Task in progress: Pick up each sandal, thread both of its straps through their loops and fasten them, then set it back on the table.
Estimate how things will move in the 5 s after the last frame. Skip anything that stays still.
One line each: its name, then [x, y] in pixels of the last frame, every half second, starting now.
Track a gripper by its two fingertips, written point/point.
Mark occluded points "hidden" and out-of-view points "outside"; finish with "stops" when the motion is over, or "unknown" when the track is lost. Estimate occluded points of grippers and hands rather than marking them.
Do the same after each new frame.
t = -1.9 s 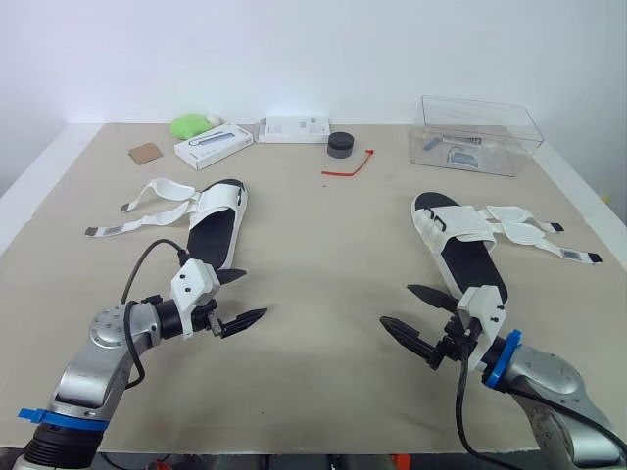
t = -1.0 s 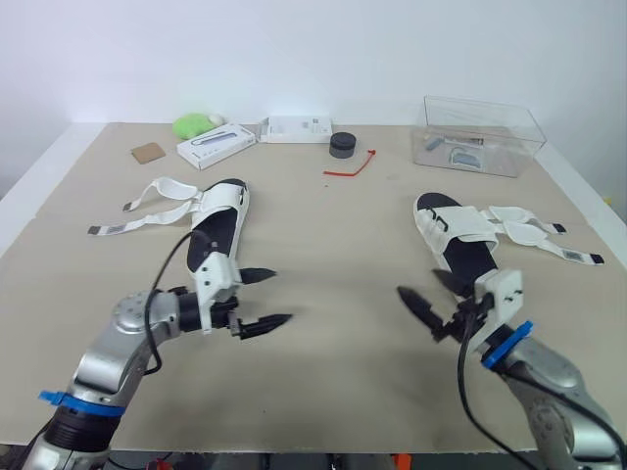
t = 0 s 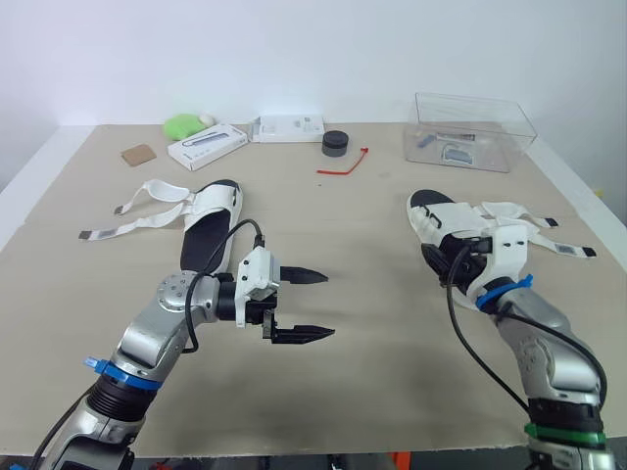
white and black strap sandal: [461, 243] [461, 243] [396, 267] [351, 305] stops
left gripper: [328, 279]/[335, 331] [324, 283]/[334, 334] [310, 273]/[318, 324] [296, 271]/[301, 322] [293, 277]/[298, 328] [291, 278]/[297, 329] [297, 295]/[298, 321] [299, 303]/[298, 316] [298, 305]/[298, 315] stops
right gripper: [421, 245]/[449, 235] [427, 233]/[440, 231] [377, 277]/[387, 270] [349, 335]/[357, 328] [354, 337]/[360, 330] [358, 343]/[362, 336] [383, 294]/[386, 276] [381, 263]/[383, 244] [361, 244]/[363, 232] [341, 225]/[342, 220] [334, 232]/[335, 231]

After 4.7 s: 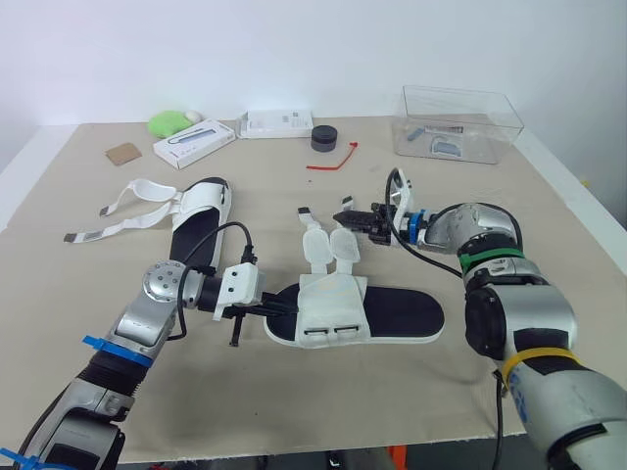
left gripper: [298, 308]/[297, 312] [299, 310]/[298, 313] [299, 311]/[298, 315] [300, 311]/[299, 315] [300, 308]/[299, 312] [299, 302]/[298, 306] [302, 293]/[301, 297] [301, 292]/[300, 296] [301, 294]/[300, 298] stops
right gripper: [333, 217]/[334, 215] [335, 241]/[336, 241] [337, 266]/[337, 267] [343, 277]/[344, 286] [359, 286]/[362, 305] [360, 361]/[365, 337] [334, 347]/[342, 336] [333, 358]/[338, 352] [339, 315]/[342, 313] [346, 258]/[348, 259] [342, 272]/[344, 274]

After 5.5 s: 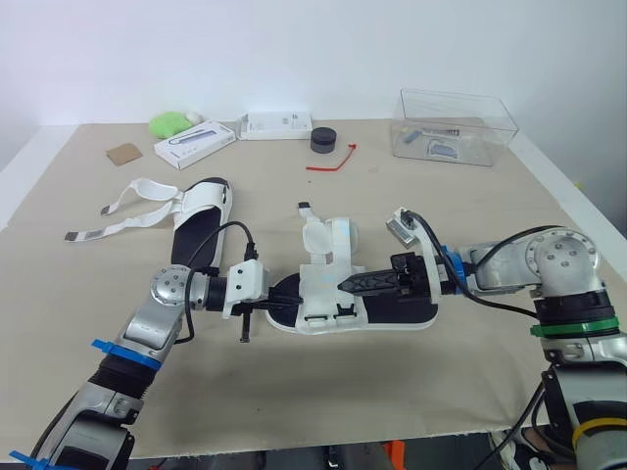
white and black strap sandal: [345, 296] [347, 300] [349, 304] [349, 304] [349, 304] [349, 304] [348, 300] [345, 291] [342, 282] stops
left gripper: [303, 300]/[302, 304] [303, 300]/[302, 304] [303, 300]/[302, 304] [303, 300]/[302, 304] [303, 300]/[302, 304] [303, 300]/[302, 304] [302, 297]/[301, 301] [300, 290]/[299, 294] [297, 282]/[296, 286] stops
right gripper: [338, 286]/[340, 288] [335, 297]/[337, 298] [333, 307]/[336, 308] [335, 292]/[338, 293] [335, 277]/[338, 279] [334, 297]/[337, 298] [335, 298]/[338, 299] [332, 311]/[336, 309] [330, 323]/[334, 320] [332, 349]/[335, 344] [331, 381]/[333, 375]

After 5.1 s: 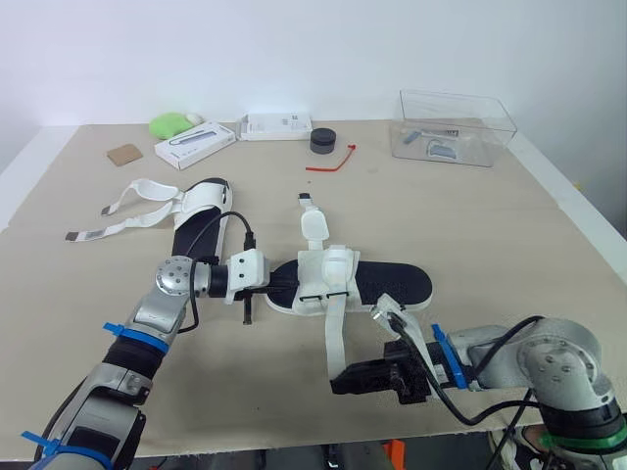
right gripper: [330, 388]/[332, 382] [368, 380]/[375, 346] [342, 350]/[357, 348] [320, 328]/[341, 351] [320, 336]/[336, 353] [321, 330]/[327, 335] [326, 281]/[329, 280] [327, 251]/[330, 247] [327, 252]/[335, 243] [338, 241]/[349, 223] [331, 229]/[334, 221]

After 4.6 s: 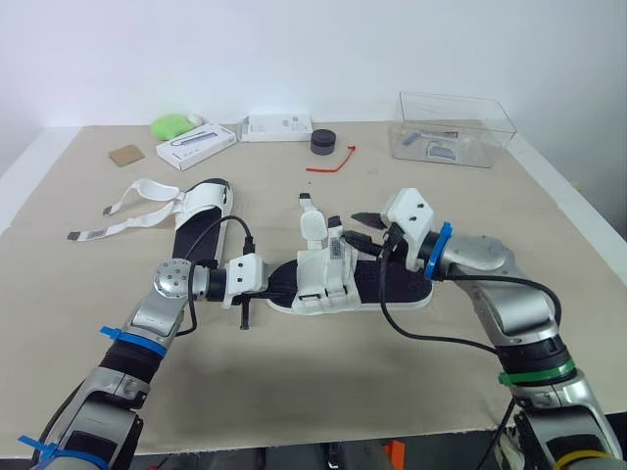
white and black strap sandal: [342, 279] [342, 279] [343, 281] [345, 283] [346, 283] [343, 281] [341, 281] [341, 281] [343, 281] [347, 286] [350, 289]
left gripper: [297, 289]/[296, 293] [297, 290]/[296, 294] [298, 290]/[297, 294] [302, 299]/[301, 304] stops
right gripper: [342, 234]/[351, 215] [328, 227]/[330, 222] [332, 241]/[334, 236] [337, 250]/[340, 245] [317, 230]/[332, 221] [296, 224]/[309, 216] [271, 223]/[276, 222] [269, 216]/[273, 218] [277, 211]/[281, 212] [293, 225]/[295, 227] [309, 241]/[310, 244]

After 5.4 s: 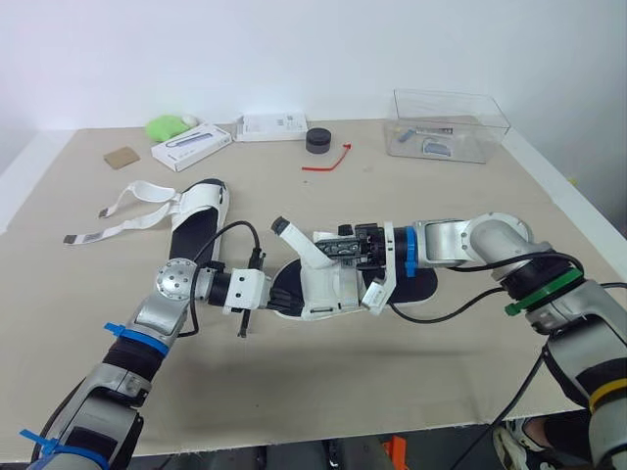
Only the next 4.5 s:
right gripper: [313, 245]/[315, 249] [319, 238]/[321, 242] [315, 255]/[315, 235] [306, 276]/[305, 234] [289, 290]/[294, 260] [295, 295]/[297, 275] [300, 277]/[302, 273] [313, 231]/[315, 235] [305, 263]/[319, 286] [326, 302]/[333, 249]

